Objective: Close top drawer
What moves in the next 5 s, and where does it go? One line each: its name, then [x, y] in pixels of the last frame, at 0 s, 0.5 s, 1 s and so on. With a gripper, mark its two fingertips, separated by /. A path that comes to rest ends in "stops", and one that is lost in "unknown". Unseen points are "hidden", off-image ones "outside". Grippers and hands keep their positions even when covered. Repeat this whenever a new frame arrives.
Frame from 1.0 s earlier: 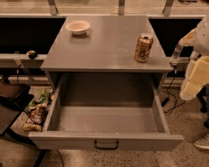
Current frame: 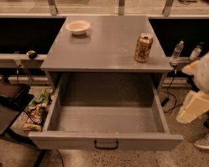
grey top drawer with black handle: [106, 111] [106, 111] [106, 111] [106, 111] [106, 111] [106, 111] [106, 111] [106, 104] [106, 99] [106, 94] [106, 88]
white robot gripper with yellow fingers: [183, 70]/[180, 120] [175, 111]/[173, 138] [167, 152]/[166, 156] [165, 154]/[163, 158] [159, 158]/[158, 161] [146, 158]/[144, 162] [136, 152]/[135, 157] [131, 144]/[130, 148] [129, 133]/[128, 136] [127, 124]/[126, 128] [125, 116]/[124, 120]

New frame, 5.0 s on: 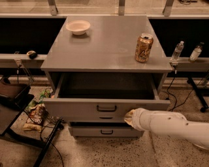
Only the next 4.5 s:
grey top drawer with black handle: [106, 88] [106, 84] [106, 83] [106, 82] [106, 81] [106, 80] [106, 79] stops
white robot gripper with yellow fingers: [125, 116]/[124, 120] [124, 110]/[123, 113] [123, 107]/[122, 110] [123, 106]/[122, 109] [123, 105]/[122, 108] [124, 102]/[121, 116] [126, 99]/[121, 124] [125, 102]/[122, 116] [127, 108]/[126, 111] [137, 112]/[136, 115]

